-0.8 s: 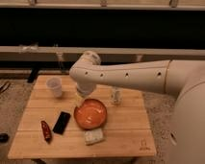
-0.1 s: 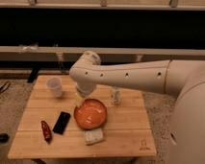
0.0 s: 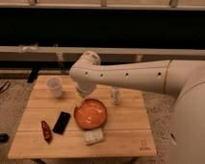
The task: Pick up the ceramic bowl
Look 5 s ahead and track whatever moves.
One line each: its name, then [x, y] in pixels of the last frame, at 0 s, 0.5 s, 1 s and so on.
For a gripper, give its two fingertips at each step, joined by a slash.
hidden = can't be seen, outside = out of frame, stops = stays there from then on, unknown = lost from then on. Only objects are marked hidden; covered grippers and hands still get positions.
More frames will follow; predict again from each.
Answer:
orange ceramic bowl: [90, 114] [90, 114] [90, 114] [90, 114] [90, 114] [90, 114] [90, 114] [90, 114] [90, 114] [86, 112] [84, 107]
robot's right gripper: [77, 106]/[92, 89] [77, 106]/[92, 89] [77, 106]/[92, 89] [77, 106]/[92, 89] [87, 108]/[103, 93] [92, 111]/[109, 99] [93, 114]/[110, 105] [94, 116]/[110, 108] [96, 116]/[107, 111] [98, 108]/[100, 107] [98, 102]/[99, 102]

